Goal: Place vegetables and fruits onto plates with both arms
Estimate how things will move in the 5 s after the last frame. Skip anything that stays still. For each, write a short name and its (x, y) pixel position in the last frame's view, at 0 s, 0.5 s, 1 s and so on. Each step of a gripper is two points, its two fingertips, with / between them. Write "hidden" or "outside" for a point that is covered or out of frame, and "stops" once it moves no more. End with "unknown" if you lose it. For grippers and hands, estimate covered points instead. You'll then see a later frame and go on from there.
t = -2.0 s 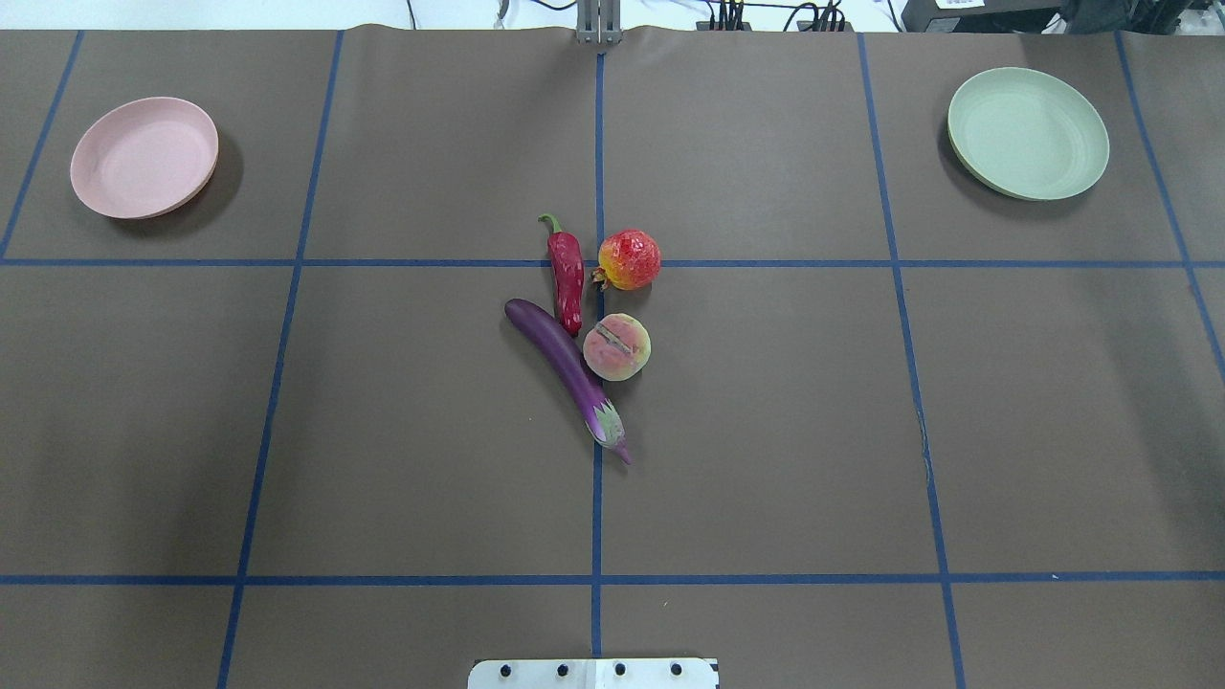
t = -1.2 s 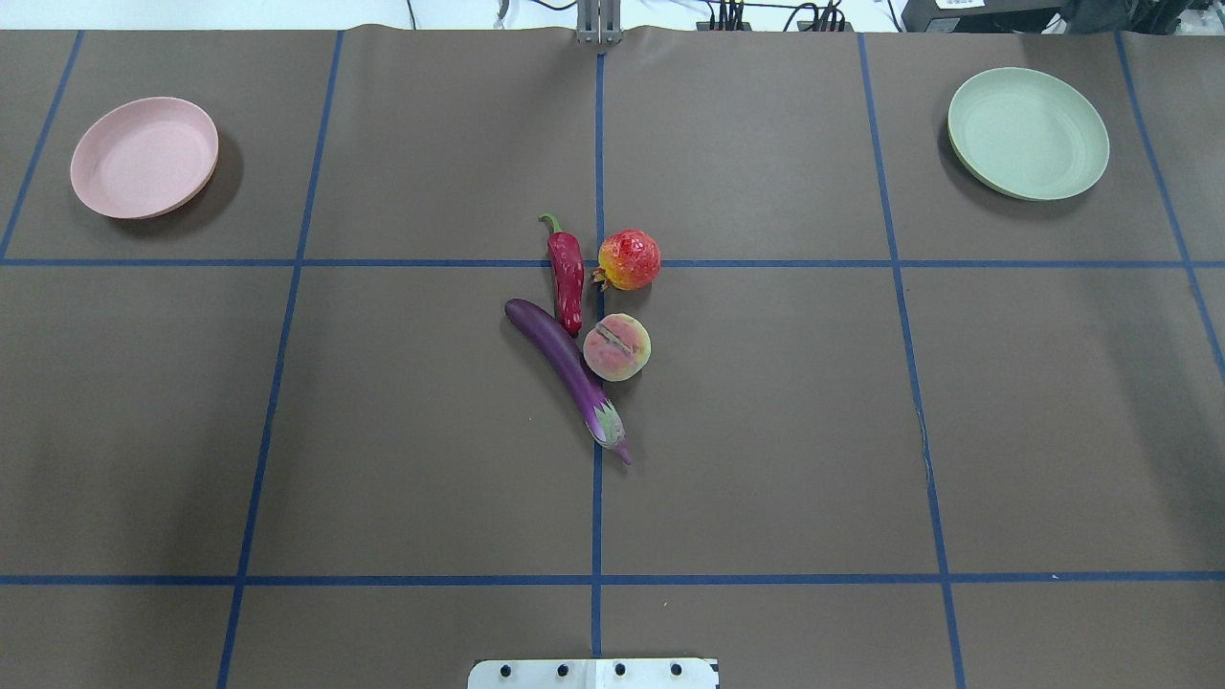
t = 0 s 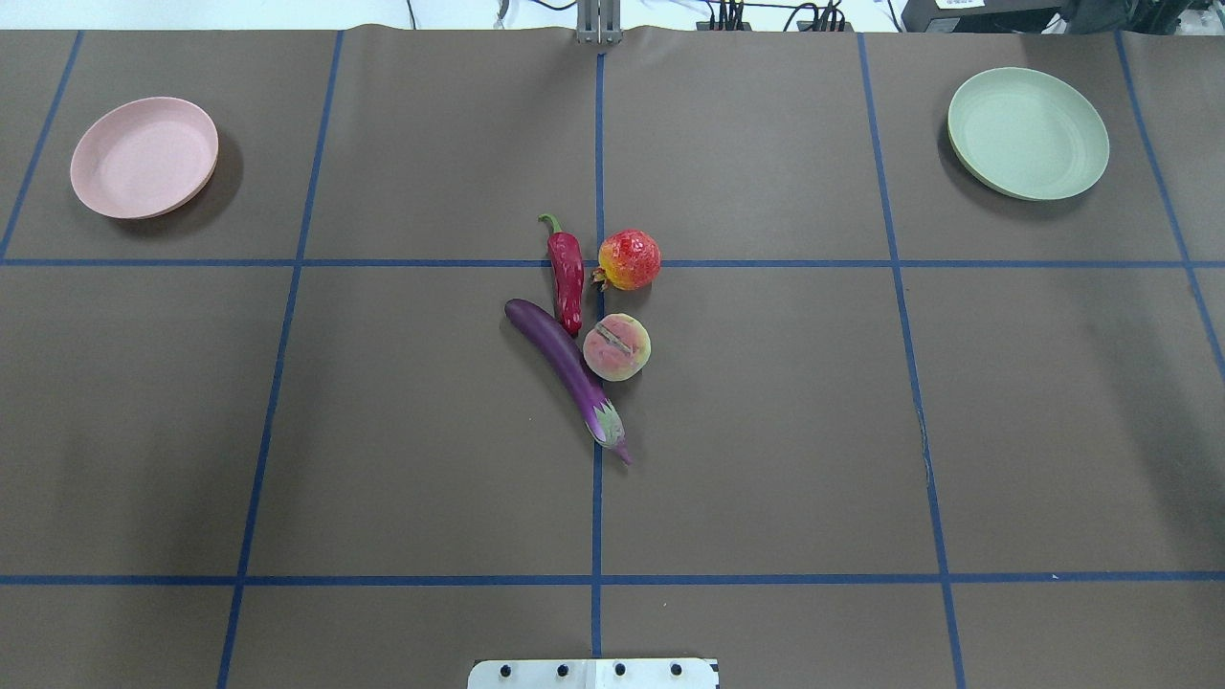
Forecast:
purple eggplant: (570, 373) (570, 373) (570, 373) (570, 373) (570, 373) (570, 373) (570, 373) (576, 367) (523, 302) (371, 233) (200, 168)
robot's left gripper: outside outside/(41, 224) (218, 243)/(290, 218) (413, 287)/(478, 250) (503, 344)/(562, 303) (526, 353)/(579, 315) (533, 355)/(575, 326) (543, 345)/(567, 328) (487, 278)/(512, 259) (348, 199)/(376, 187) (164, 123)/(194, 118)

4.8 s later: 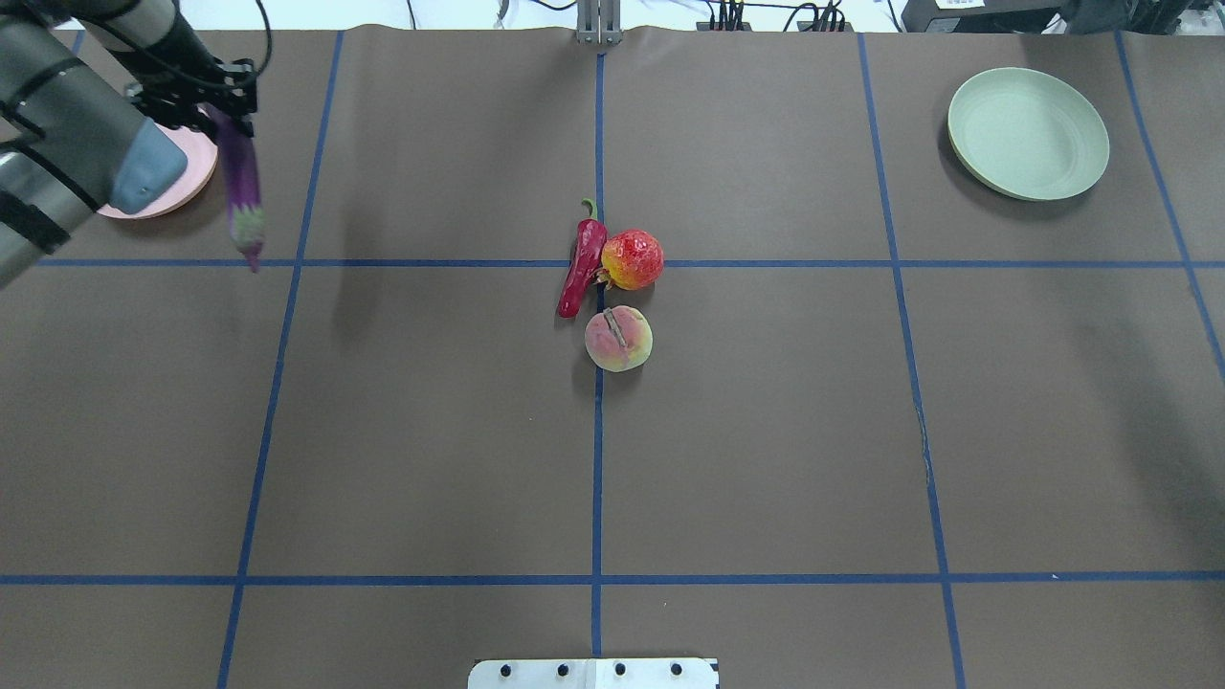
purple eggplant: (237, 178) (124, 149) (122, 149) (131, 151) (140, 152) stops
robot's left gripper: (224, 142)/(253, 136) (107, 114)/(137, 110) (99, 113)/(131, 110) (81, 99)/(153, 90) (101, 77)/(172, 66) (155, 80)/(223, 59) (208, 94)/(273, 66) (211, 103)/(276, 74) (215, 105)/(280, 75) (211, 109)/(275, 79) (207, 113)/(271, 82)
robot's right gripper: outside (1210, 246)/outside (1075, 236)/(1139, 239) (898, 237)/(965, 251) (725, 277)/(795, 302) (643, 295)/(707, 338) (600, 299)/(656, 349) (586, 306)/(638, 356) (589, 318)/(641, 366) stops

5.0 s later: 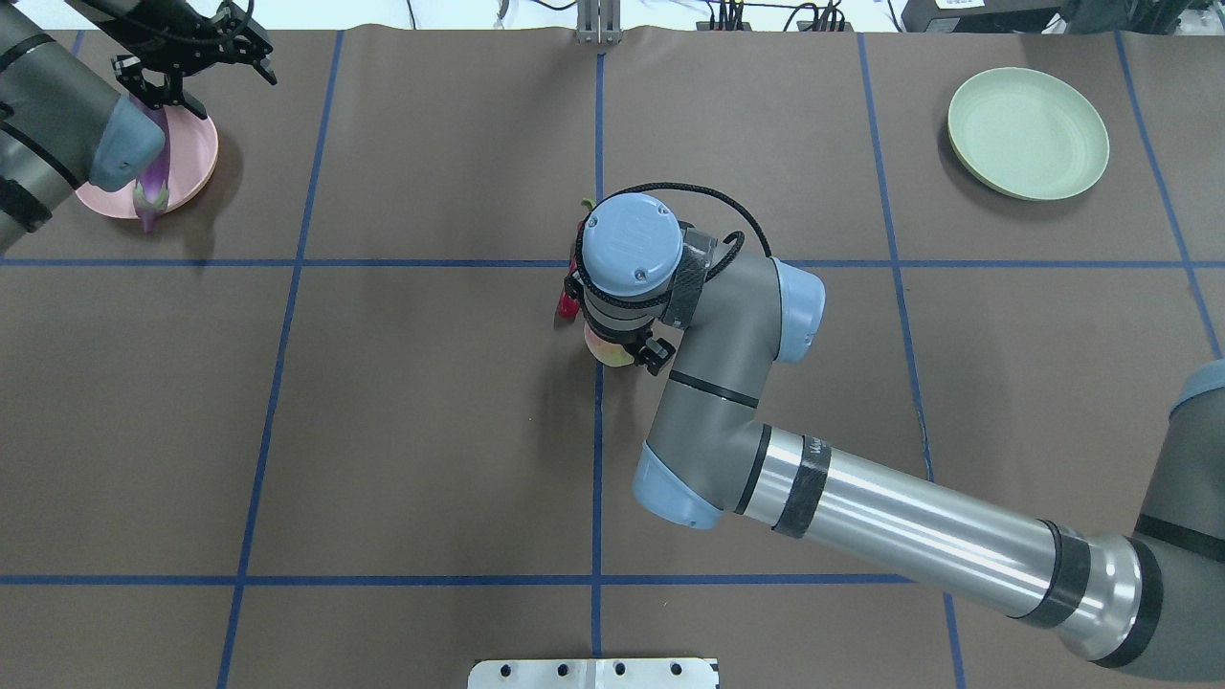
pink peach: (616, 335) (614, 318) (701, 255) (861, 166) (954, 138) (1012, 140) (1053, 143) (1058, 145) (1064, 148) stops
robot's left gripper: (207, 113)/(271, 82) (214, 114)/(278, 83) (286, 143)/(349, 110) (414, 198)/(479, 173) (485, 222)/(552, 205) (518, 231)/(585, 229) (525, 234)/(580, 258) (532, 258)/(582, 289) (554, 269)/(599, 299) (554, 276)/(593, 302) (568, 279)/(581, 288)
robot's right gripper: (591, 321)/(636, 364) (593, 304)/(636, 345) (676, 240)/(723, 280) (830, 158)/(885, 184) (952, 127)/(1011, 139) (1009, 137)/(1067, 143) (1010, 130)/(1080, 138) (1022, 118)/(1091, 131) (1033, 119)/(1102, 134) stops

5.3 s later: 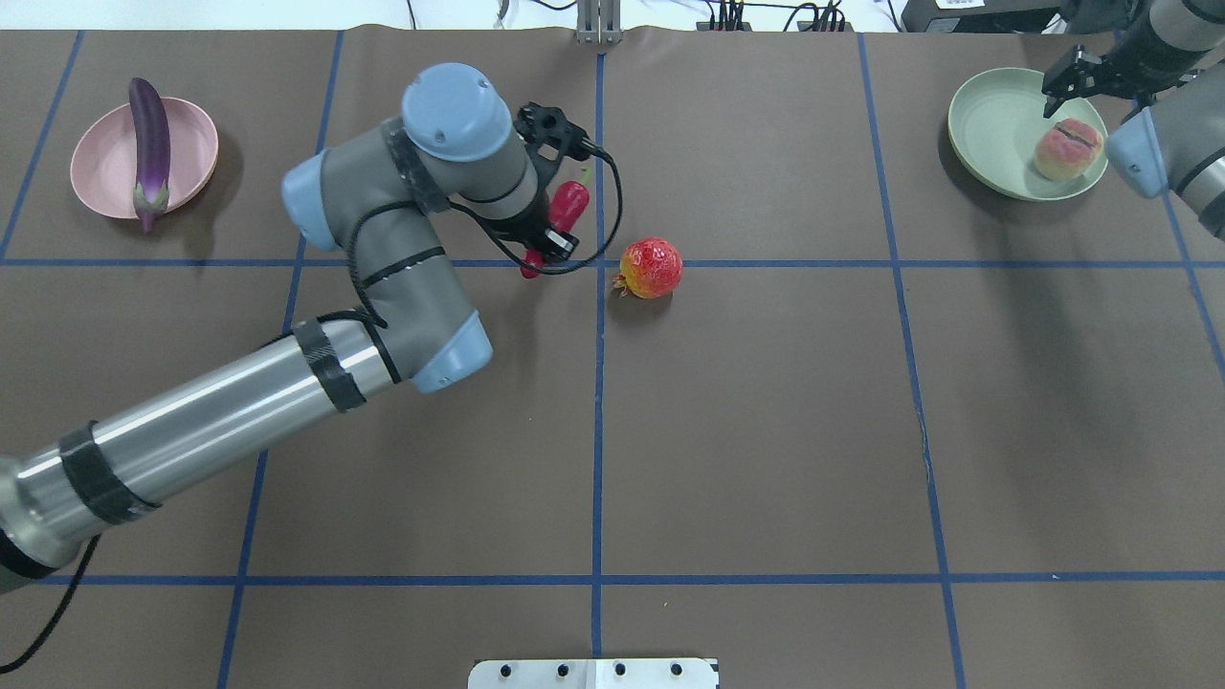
red chili pepper: (557, 220) (370, 159) (190, 124) (73, 117) (82, 140) (119, 157) stops
robot's left gripper: (536, 248)/(550, 257) (370, 191)/(386, 195) (154, 139)/(173, 139) (63, 149)/(83, 147) (55, 164)/(77, 162) (53, 156)/(100, 151) (87, 126)/(159, 117) (137, 117)/(207, 105) (151, 118)/(221, 104) stops
robot's right gripper: (1039, 126)/(1107, 141) (1039, 124)/(1108, 139) (1026, 118)/(1094, 135) (1010, 114)/(1078, 130) (1000, 111)/(1068, 128) (957, 115)/(1024, 138) (824, 166)/(887, 205) (704, 226)/(756, 277) (654, 230)/(692, 287) (647, 239)/(680, 298) (639, 243)/(670, 302)

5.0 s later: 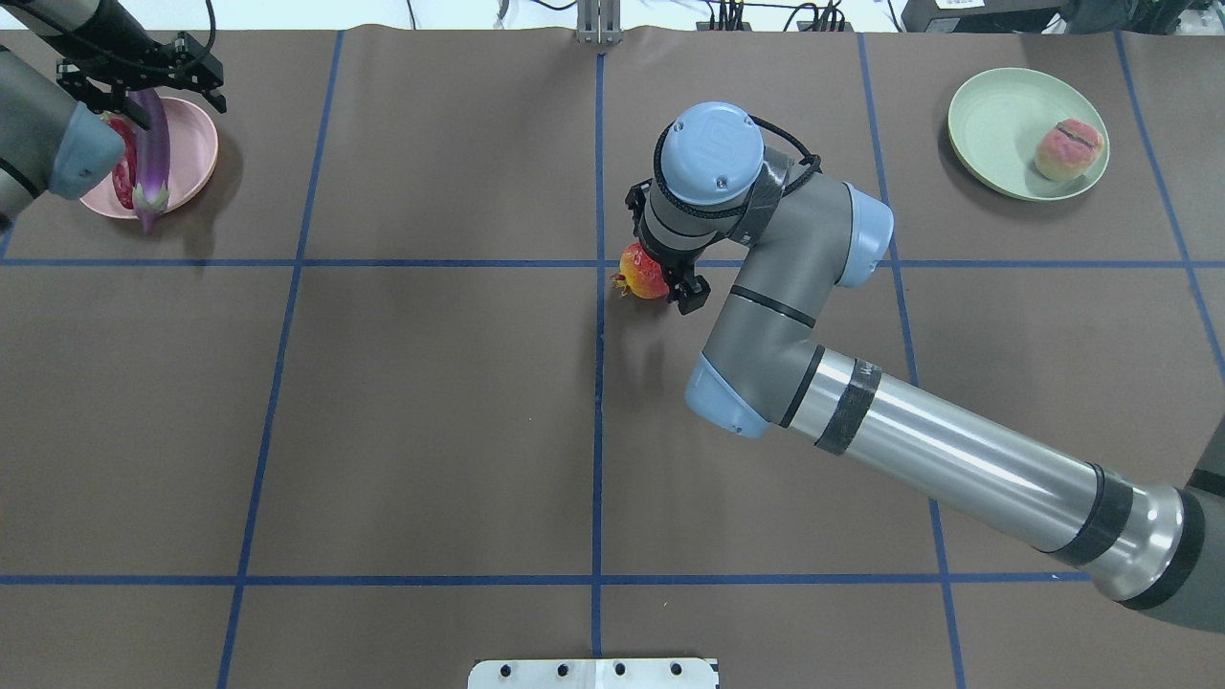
red pomegranate: (649, 268) (648, 268) (648, 268) (647, 268) (741, 209) (836, 150) (981, 106) (1044, 108) (1042, 119) (1029, 131) (1016, 144)
robot's left gripper: (151, 123)/(221, 109) (148, 124)/(218, 110) (146, 125)/(216, 111) (144, 126)/(214, 112) (145, 124)/(216, 110) (155, 125)/(226, 111) (176, 134)/(245, 118) (181, 139)/(251, 123) (181, 139)/(251, 124) (182, 139)/(251, 123) (170, 138)/(240, 126)
robot's right gripper: (639, 243)/(670, 302) (636, 245)/(665, 304) (635, 241)/(664, 300) (635, 239)/(662, 296) (642, 226)/(666, 274) (780, 143)/(817, 182) (952, 100)/(1002, 122) (1017, 112)/(1071, 127) (999, 125)/(1052, 138) (979, 130)/(1045, 146) (1003, 112)/(1072, 127)

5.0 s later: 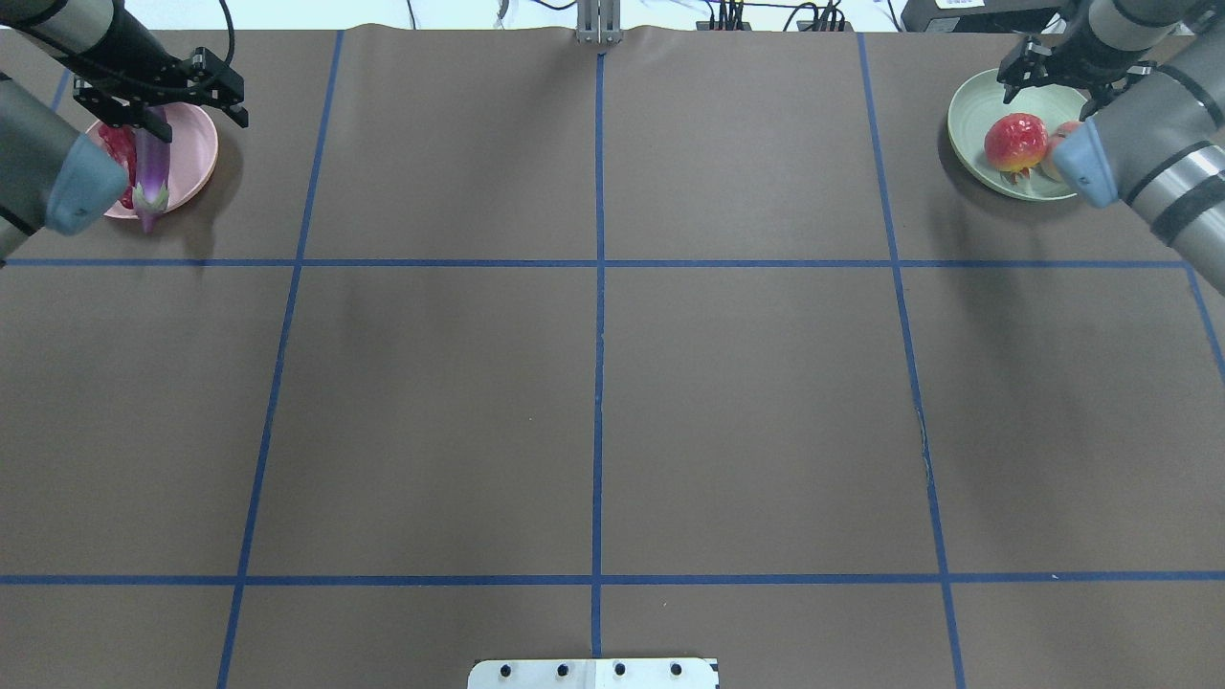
robot's left gripper: (170, 138)/(240, 126) (61, 172)/(132, 178) outside outside outside outside outside outside outside outside outside
robot's right gripper: (1003, 112)/(1072, 127) (1120, 138)/(1191, 147) (1218, 206)/outside outside outside outside outside outside outside stops

